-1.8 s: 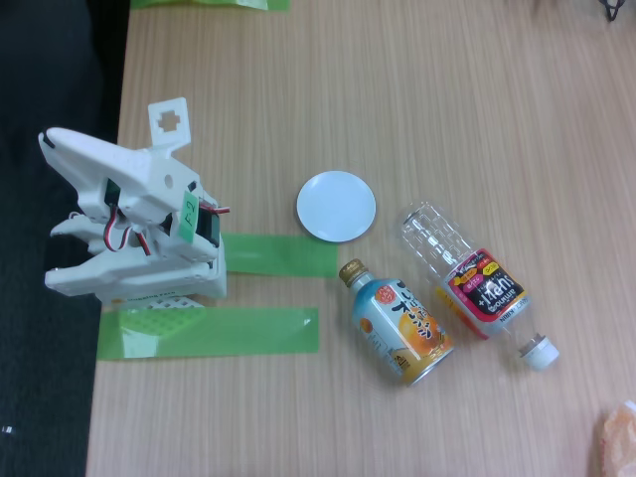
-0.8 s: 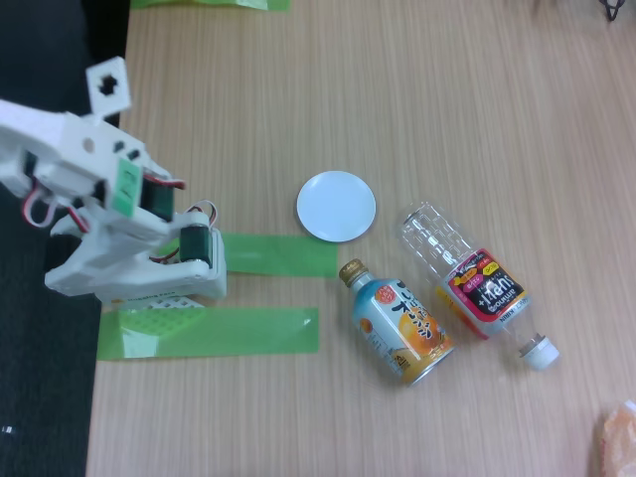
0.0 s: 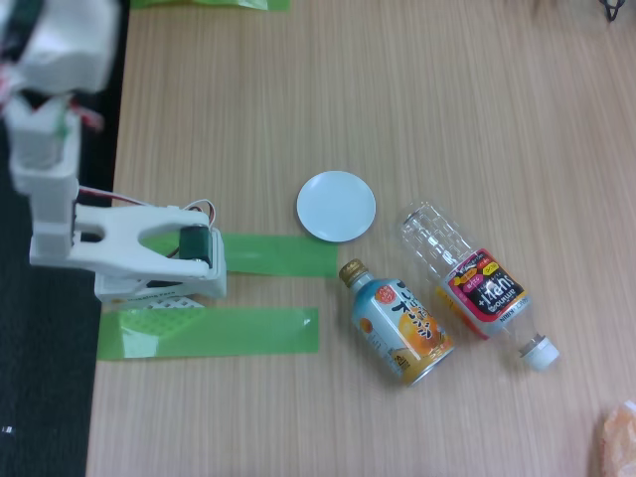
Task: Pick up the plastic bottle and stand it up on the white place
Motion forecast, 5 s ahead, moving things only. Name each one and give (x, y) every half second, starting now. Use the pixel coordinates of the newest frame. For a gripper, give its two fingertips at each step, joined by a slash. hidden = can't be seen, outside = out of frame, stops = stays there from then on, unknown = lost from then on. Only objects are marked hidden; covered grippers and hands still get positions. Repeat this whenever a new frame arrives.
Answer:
gripper: outside outside outside outside (568, 308)/(603, 276) (577, 297)/(612, 262) (561, 320)/(595, 292) (539, 342)/(572, 318) (517, 347)/(548, 327) (522, 349)/(553, 328) (526, 356)/(556, 335)

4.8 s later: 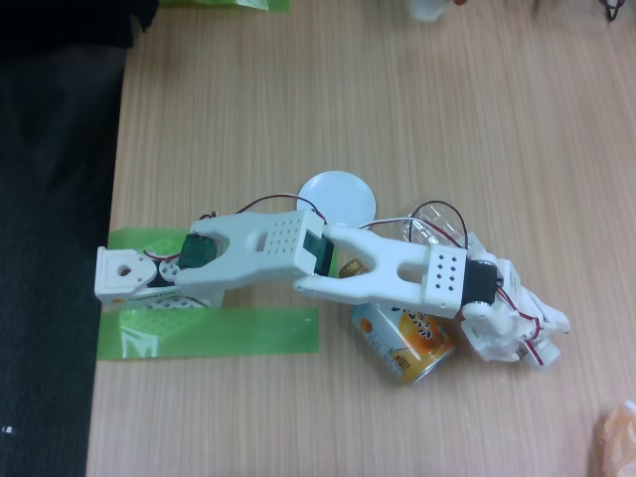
clear plastic bottle with pink label: (477, 282) (479, 281) (481, 280) (481, 279) (478, 280) (480, 282) (489, 247) (492, 161) (437, 46) (308, 33) (339, 91)
gripper: (524, 355)/(553, 335) (526, 356)/(556, 335) (526, 356)/(556, 335) (536, 357)/(564, 334) (525, 358)/(552, 336) (525, 358)/(541, 345) (562, 337)/(578, 321) (545, 263)/(566, 248) (515, 135)/(529, 102) (344, 120)/(351, 89) (422, 147)/(423, 118)

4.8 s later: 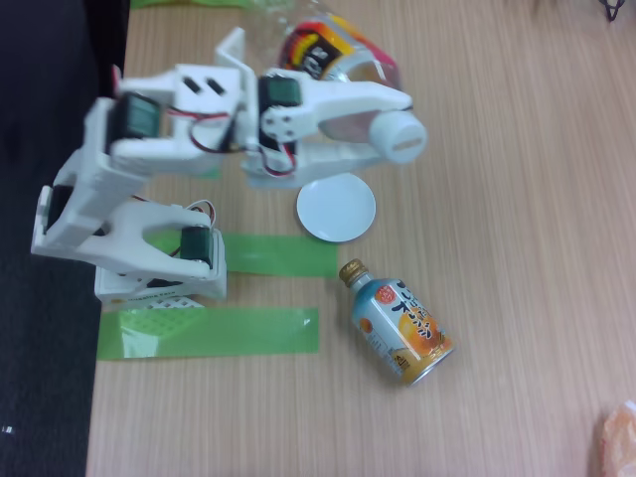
clear plastic bottle with pink label: (331, 66) (351, 130) (354, 159) (345, 155) (347, 159) (348, 160) (345, 152) (345, 159) (345, 159) (343, 167) (340, 156)
gripper: (404, 142)/(409, 113) (408, 162)/(404, 133) (381, 145)/(370, 118) (379, 119)/(366, 96) (381, 125)/(370, 101) (377, 116)/(364, 93) (373, 110)/(360, 88) (376, 115)/(363, 93) (376, 115)/(363, 93) (380, 125)/(368, 103) (372, 112)/(359, 91)

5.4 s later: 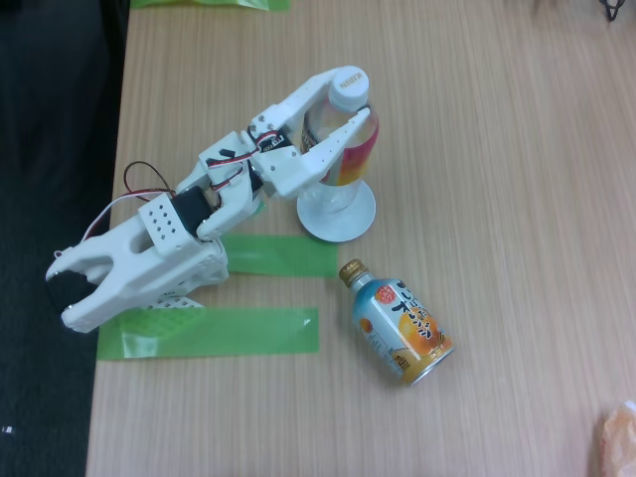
clear plastic bottle with pink label: (338, 147) (342, 154) (346, 160) (346, 158) (346, 158) (346, 158) (345, 158) (339, 157) stops
gripper: (369, 102)/(355, 81) (377, 117)/(365, 95) (378, 118)/(365, 96) (379, 120)/(365, 95) (379, 120)/(365, 95) (379, 120)/(365, 95) (379, 120)/(365, 95) (379, 120)/(359, 83) (377, 121)/(347, 66) (366, 103)/(327, 45) (352, 125)/(313, 55)

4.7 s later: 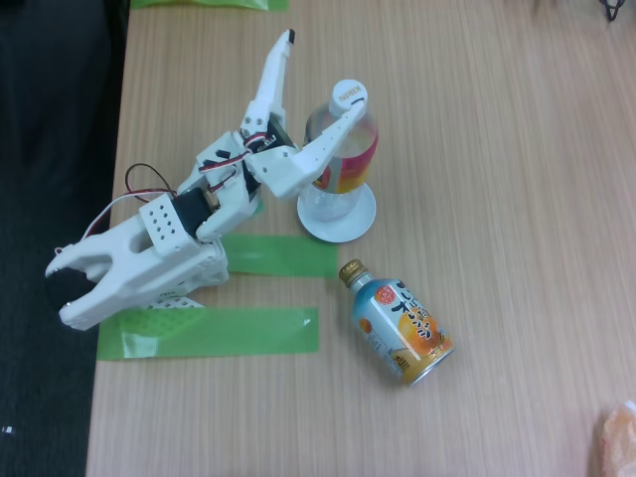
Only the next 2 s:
gripper: (360, 96)/(319, 38) (352, 173)/(310, 96) (226, 142)/(133, 111) (65, 117)/(56, 118) (46, 119)/(41, 120)

